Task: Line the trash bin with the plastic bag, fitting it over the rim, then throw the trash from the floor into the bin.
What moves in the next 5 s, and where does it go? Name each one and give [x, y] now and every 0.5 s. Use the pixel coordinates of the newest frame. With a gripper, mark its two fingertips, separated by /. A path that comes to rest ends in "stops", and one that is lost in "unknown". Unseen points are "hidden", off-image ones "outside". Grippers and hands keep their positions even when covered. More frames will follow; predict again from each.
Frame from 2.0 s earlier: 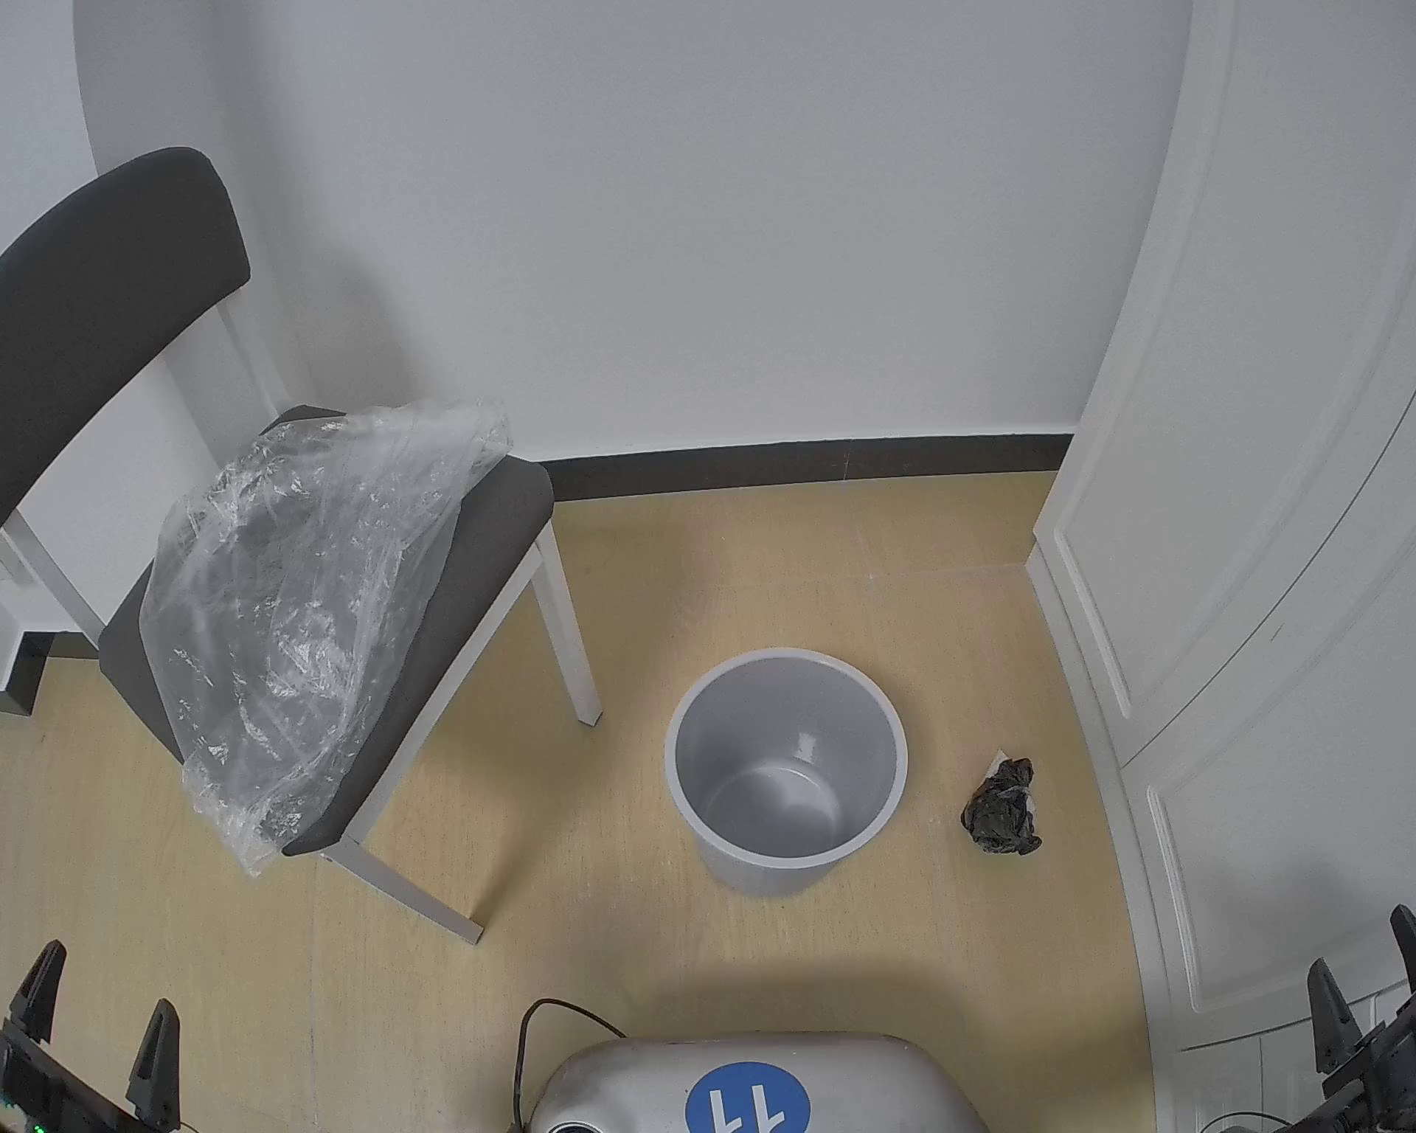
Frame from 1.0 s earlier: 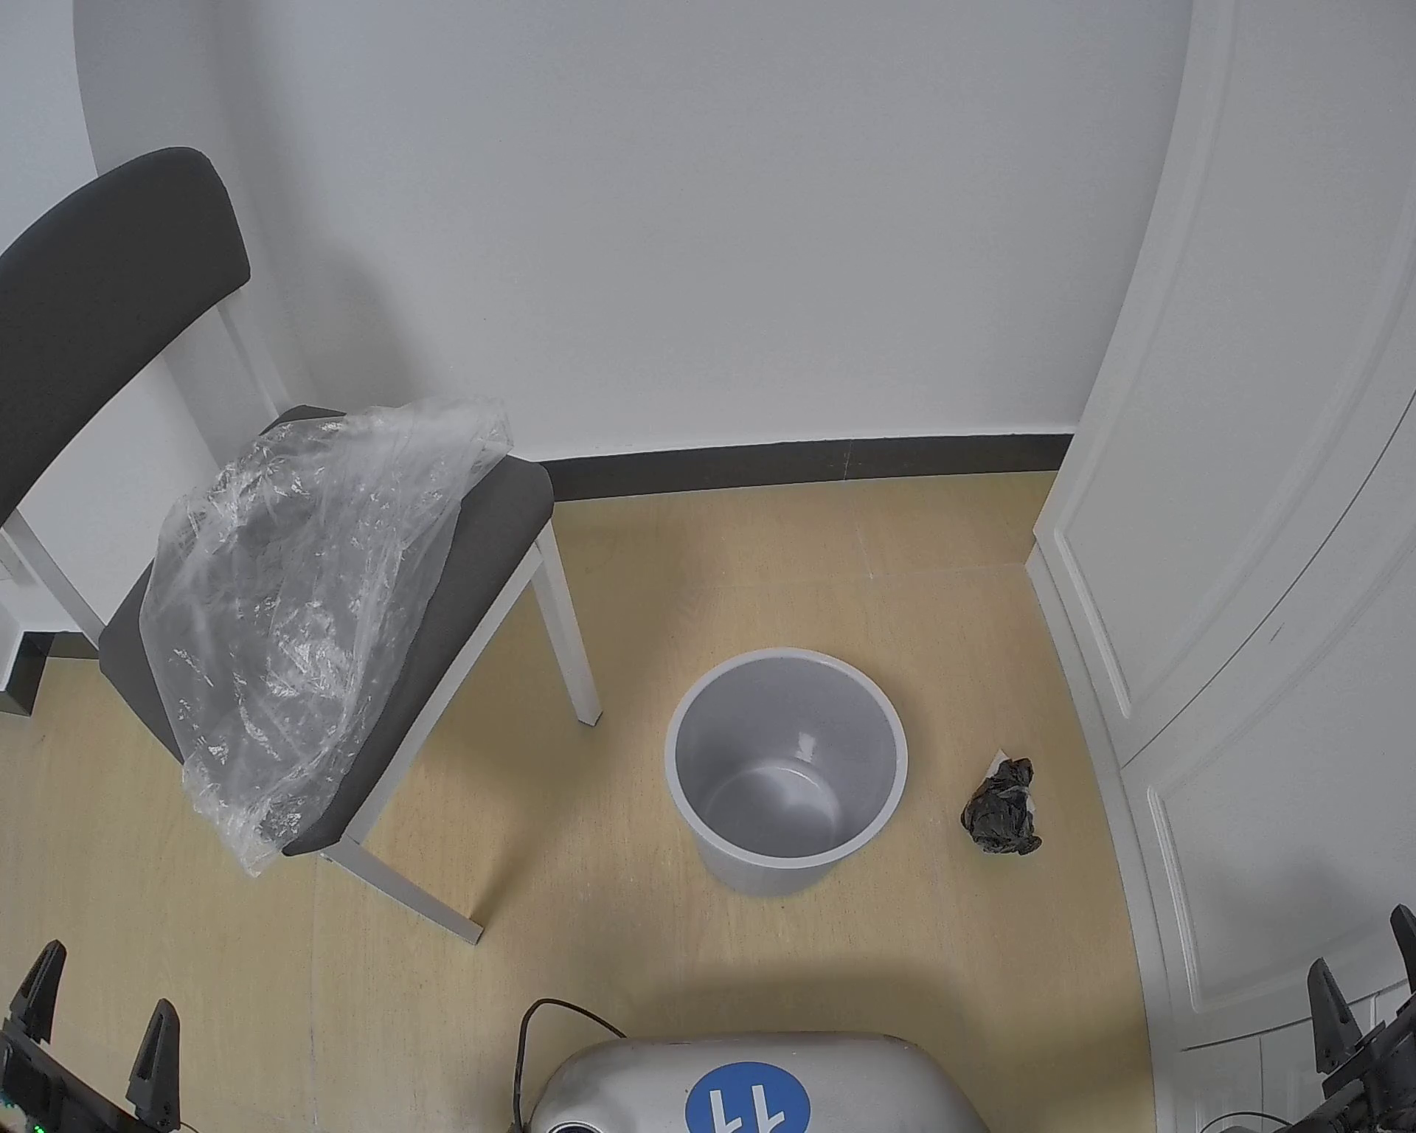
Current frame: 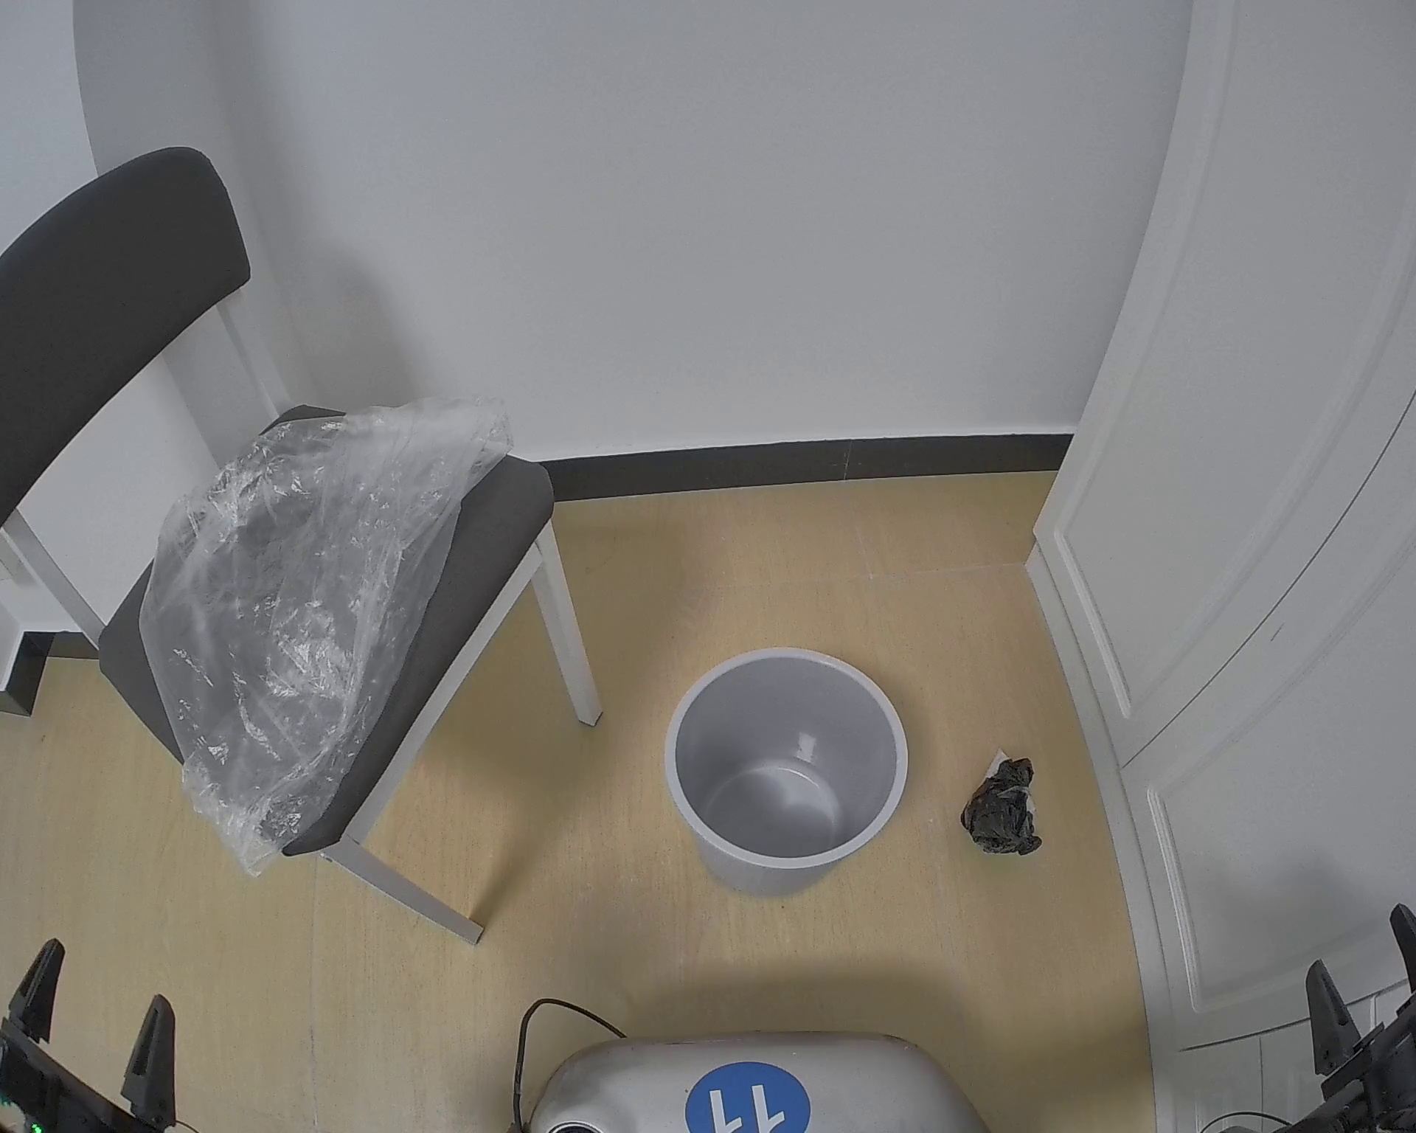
clear plastic bag: [308, 606] [308, 606] [308, 606] [308, 606] [308, 606] [305, 605] [300, 601] [276, 584] [268, 582] [268, 584] [272, 595]
robot's left gripper: [62, 948]/[163, 1000] outside/[48, 928] [32, 728]/[137, 807] [136, 579]/[263, 640] [251, 551]/[376, 631] [277, 559]/[389, 631] [265, 577]/[369, 642] [212, 525]/[311, 598] [179, 506]/[279, 578] [188, 553]/[286, 629] [149, 648]/[246, 729]
robot's right gripper: [1317, 966]/[1394, 912] [1415, 866]/outside [1389, 612]/outside [1270, 511]/[1345, 550] [1241, 550]/[1325, 571] [1239, 569]/[1325, 585] [1240, 577]/[1326, 590] [1240, 582]/[1326, 592] [1247, 580]/[1333, 588] stops

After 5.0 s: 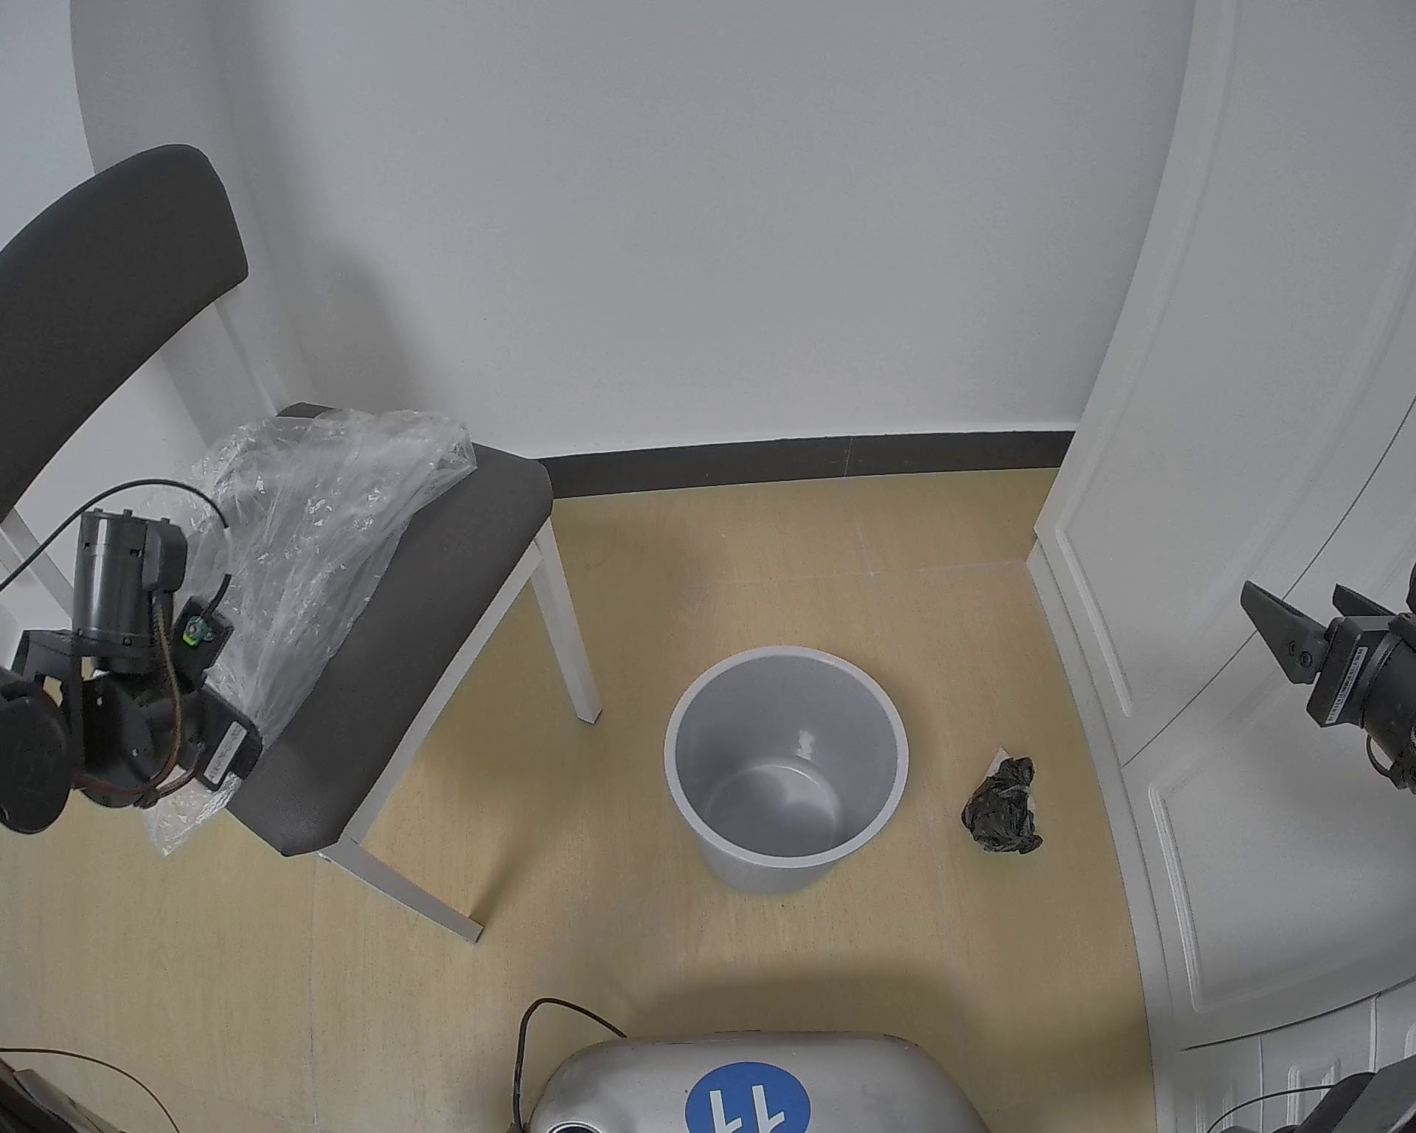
robot's left gripper: [149, 648]/[246, 729] [135, 651]/[235, 730] [193, 602]/[294, 667] [183, 582]/[283, 642] [171, 590]/[270, 652] [158, 608]/[257, 670] [168, 635]/[265, 698] [174, 640]/[269, 702] [138, 623]/[232, 679] [162, 630]/[256, 688] [169, 624]/[252, 675]

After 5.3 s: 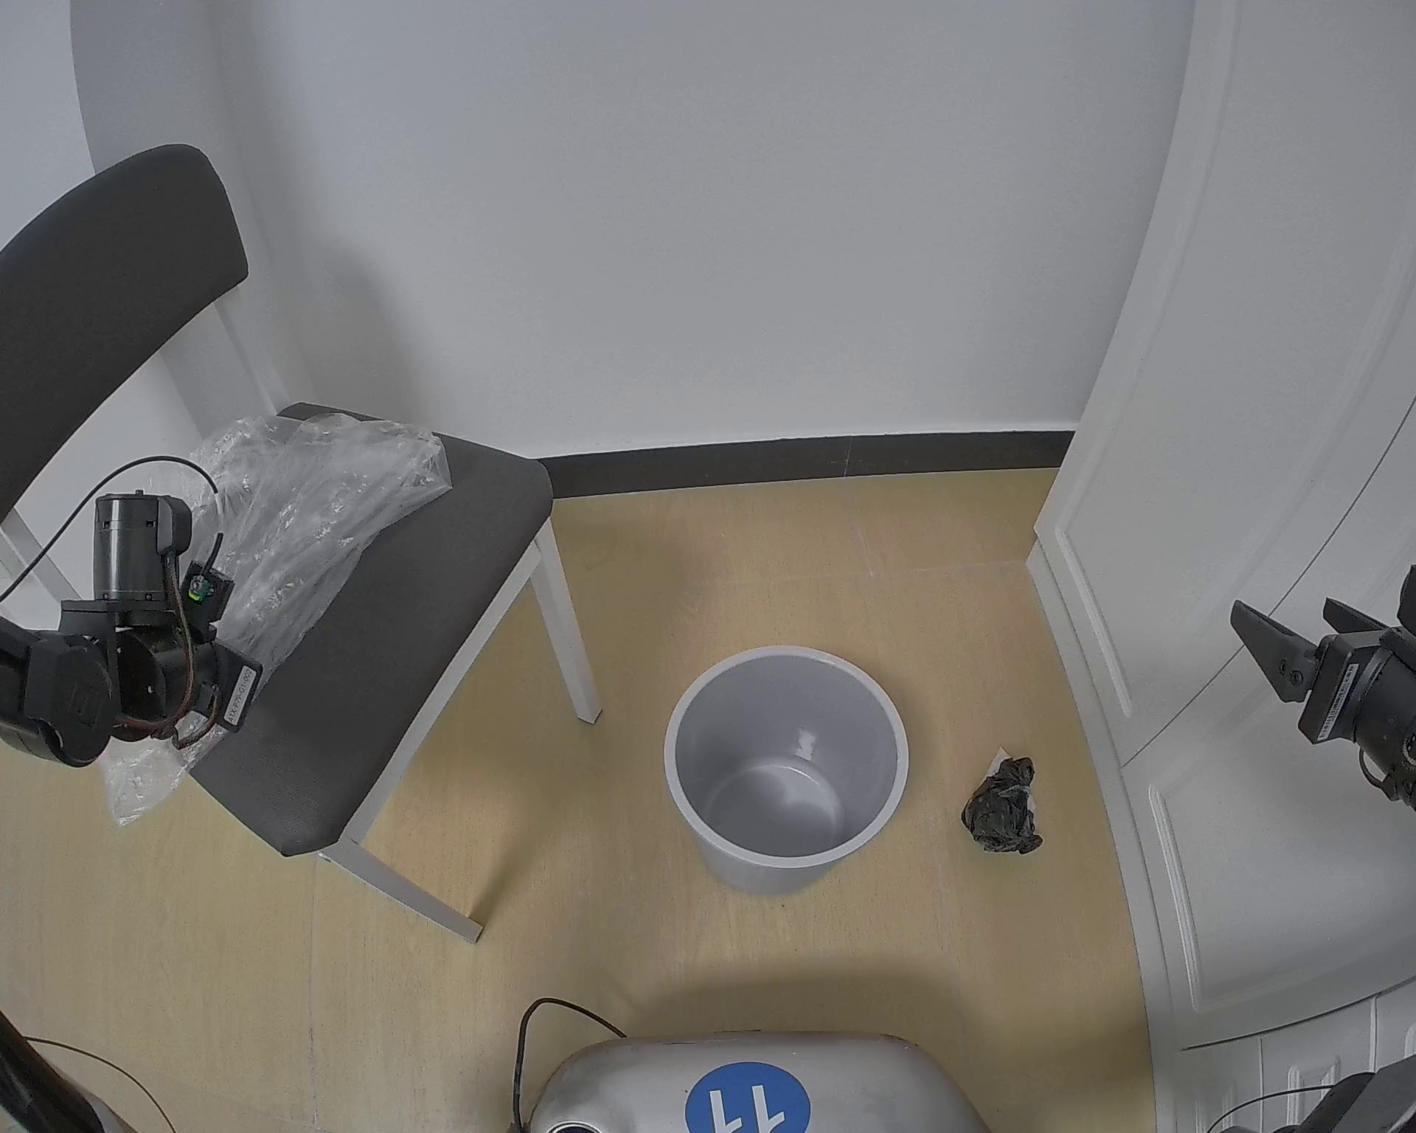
clear plastic bag: [246, 589] [263, 600] [280, 611] [297, 622] [297, 618] [300, 609] [301, 603] [295, 602] [288, 602] [274, 593] [294, 602]
robot's left gripper: [214, 652]/[220, 655] [226, 612]/[232, 616] [252, 685]/[258, 688] [226, 671]/[310, 717] [189, 608]/[291, 660] [215, 582]/[319, 633] [237, 556]/[338, 613] [222, 559]/[317, 625] [213, 564]/[305, 636] [256, 599]/[261, 603] [247, 541]/[253, 545]
robot's right gripper: [1240, 610]/[1327, 608] [1223, 620]/[1311, 613] [1196, 658]/[1288, 638] [1198, 660]/[1289, 640] [1202, 654]/[1293, 636] [1207, 649]/[1297, 631] [1208, 648]/[1298, 631] [1208, 650]/[1298, 633] [1209, 650]/[1299, 633] [1209, 651]/[1298, 634] [1167, 640]/[1257, 635]

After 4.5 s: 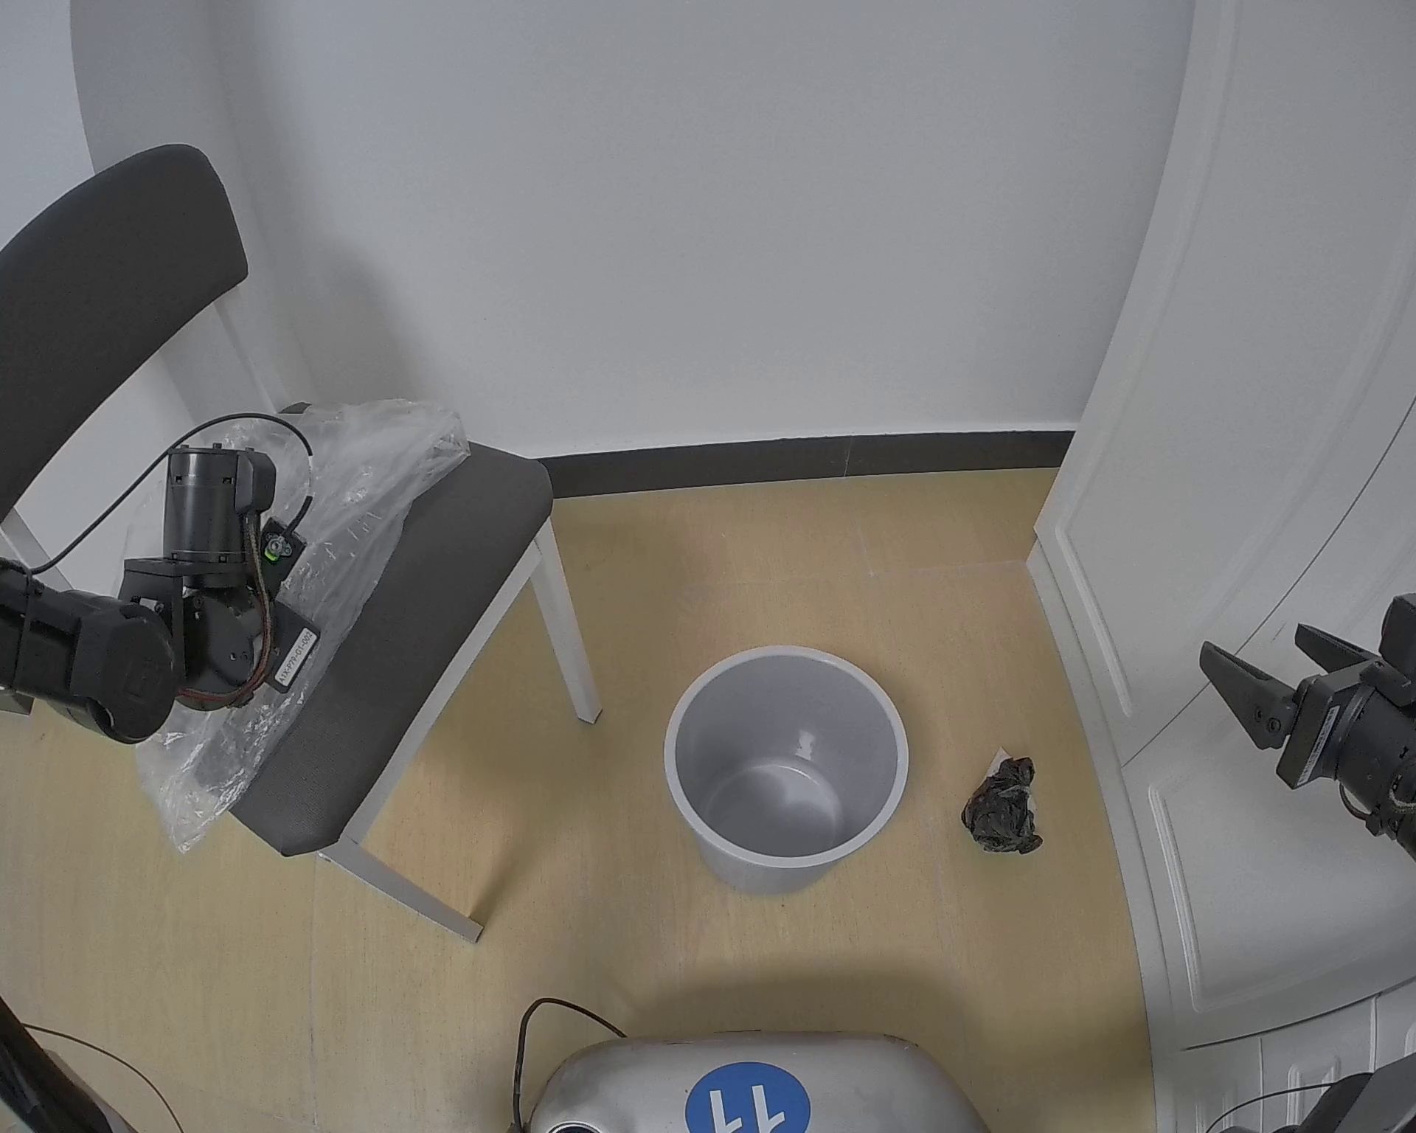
clear plastic bag: [274, 593] [294, 602] [344, 589] [484, 550] [638, 513] [751, 516] [819, 513] [871, 491] [890, 493] [867, 512] [869, 546]
robot's left gripper: [256, 599]/[261, 603] [247, 541]/[253, 545] [331, 447]/[338, 450] [513, 311]/[522, 310] [684, 243]/[694, 241] [734, 225]/[744, 222] [834, 236]/[845, 234] [895, 167]/[907, 164] [915, 129]/[929, 125] [929, 101]/[944, 97] [918, 136]/[932, 131]
robot's right gripper: [1209, 651]/[1298, 634] [1167, 640]/[1257, 635] [1029, 748]/[1128, 733] [957, 844]/[1055, 822] [889, 832]/[991, 828] [902, 827]/[1004, 828] [901, 816]/[1002, 820] [875, 765]/[972, 781] [861, 730]/[951, 756] [861, 732]/[947, 758] [910, 746]/[917, 748]

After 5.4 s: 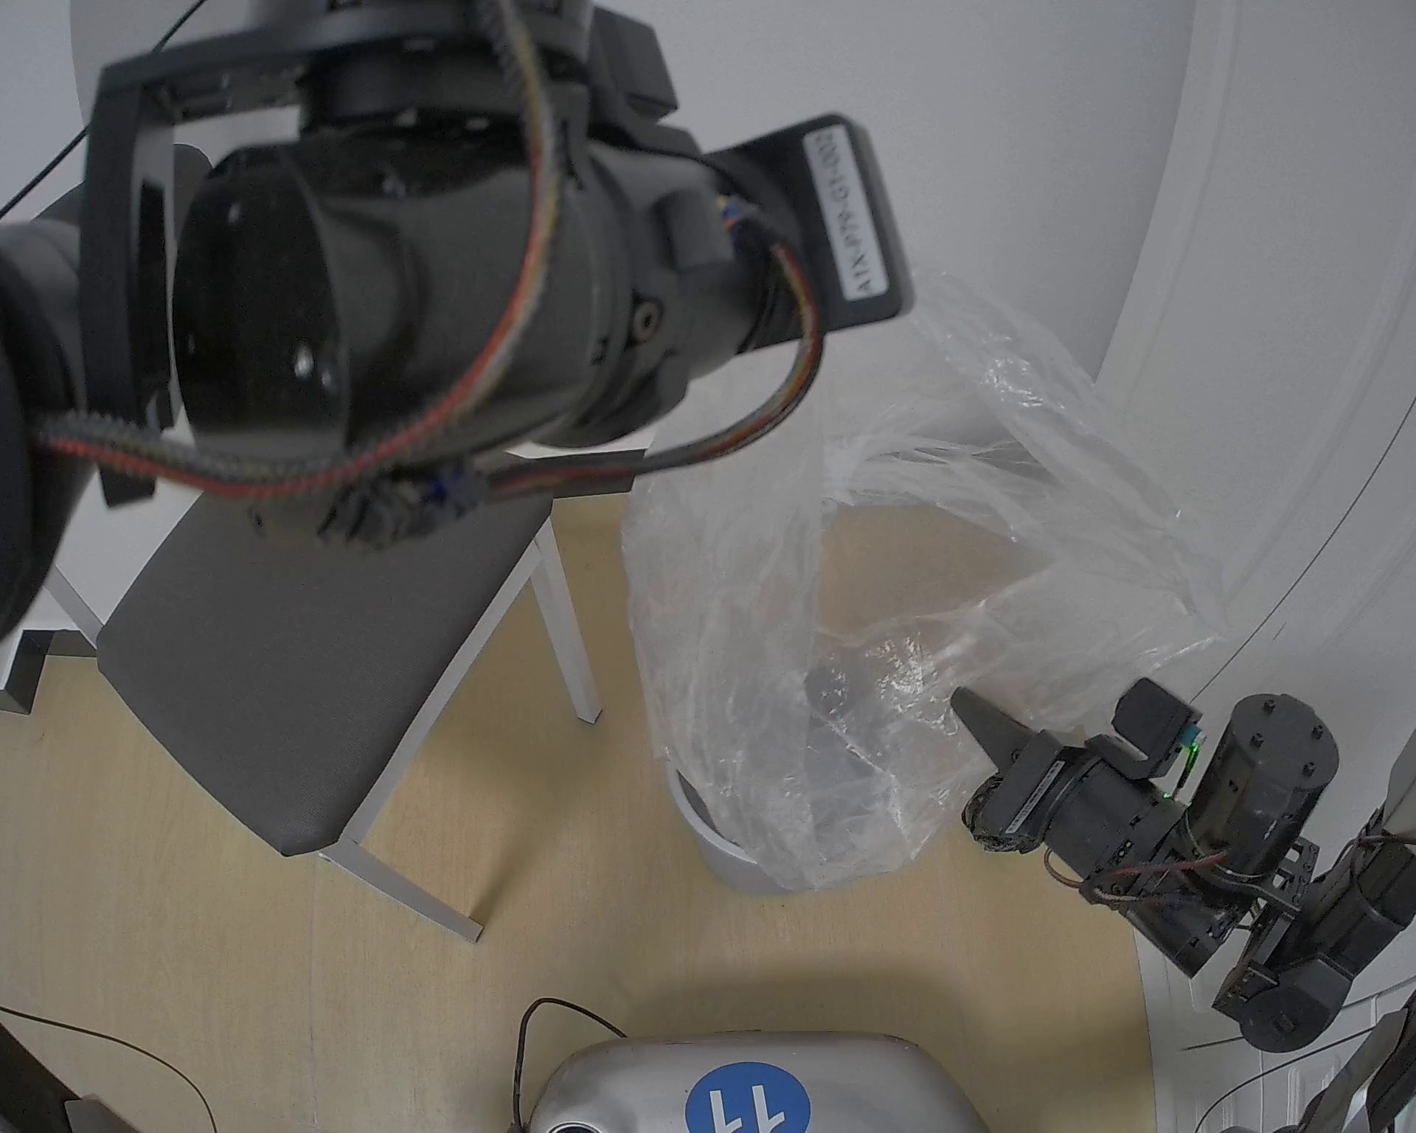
clear plastic bag: [892, 580] [900, 657] [910, 701] [886, 733] [854, 763] [843, 763] [828, 752] [828, 722] [837, 726] [834, 733] [823, 723]
robot's left gripper: [796, 274]/[809, 271] [699, 435]/[710, 434] [678, 560]/[687, 559] [643, 622]/[651, 621] [604, 623]/[611, 622] [588, 629]/[595, 628] [556, 625]/[563, 624] [553, 610]/[559, 609] [637, 604]/[644, 604] [701, 634]/[708, 634] [588, 616]/[595, 616]
robot's right gripper: [959, 699]/[964, 700] [1037, 771]/[1042, 771] [1085, 729]/[1091, 726] [1098, 766]/[1103, 763] [1078, 806]/[1082, 802] [1075, 811]/[1080, 808] [1084, 799]/[1089, 796] [1079, 748]/[1084, 745] [1036, 685]/[1041, 682] [985, 719]/[990, 715] [1043, 746]/[1047, 743]

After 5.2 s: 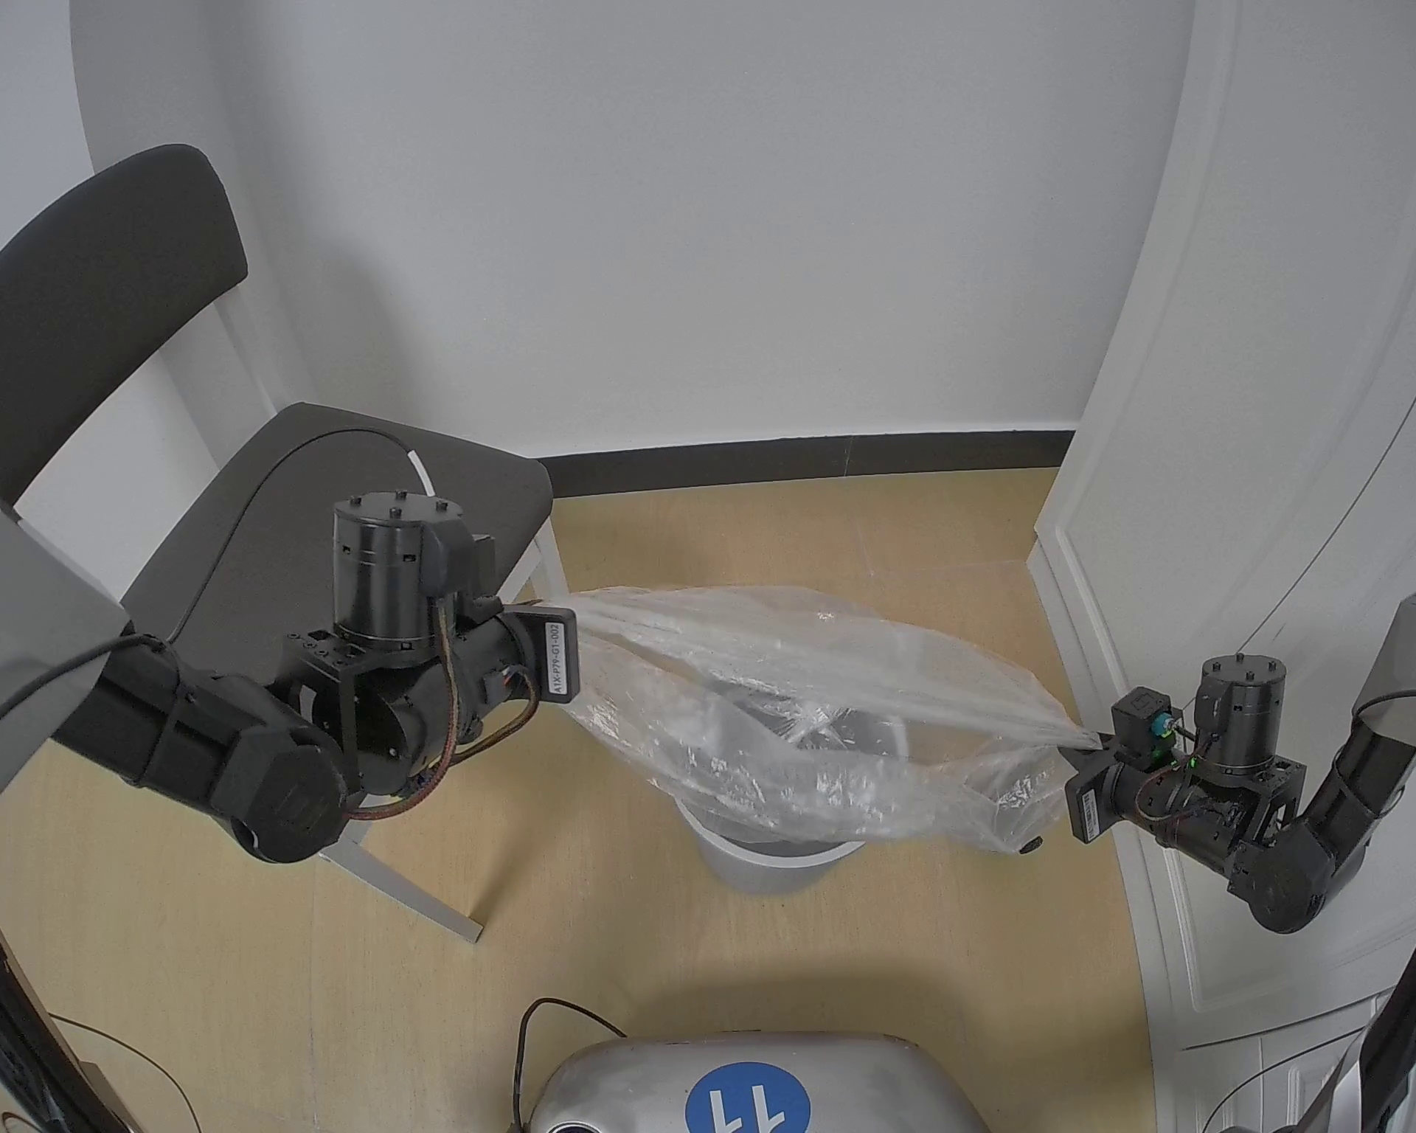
clear plastic bag: [819, 719] [816, 728] [821, 730] [838, 724] [855, 718] [842, 733] [822, 754] [817, 751] [825, 734] [828, 742] [839, 739]
robot's left gripper: [539, 612]/[546, 613] [512, 612]/[519, 613] [496, 625]/[503, 626] [536, 579]/[543, 580] [654, 626]/[661, 627] [699, 663]/[707, 665] [682, 652]/[689, 653] [692, 628]/[698, 627] [697, 592]/[702, 591] [721, 642]/[727, 640] [745, 647]/[750, 646]
robot's right gripper: [1063, 742]/[1067, 738] [1086, 744]/[1090, 741] [1104, 763]/[1108, 760] [1100, 719]/[1104, 716] [1046, 716]/[1050, 712] [1008, 750]/[1012, 746] [982, 761]/[987, 758] [971, 738]/[975, 737] [958, 730]/[962, 728] [975, 737]/[978, 735] [989, 706]/[993, 705]

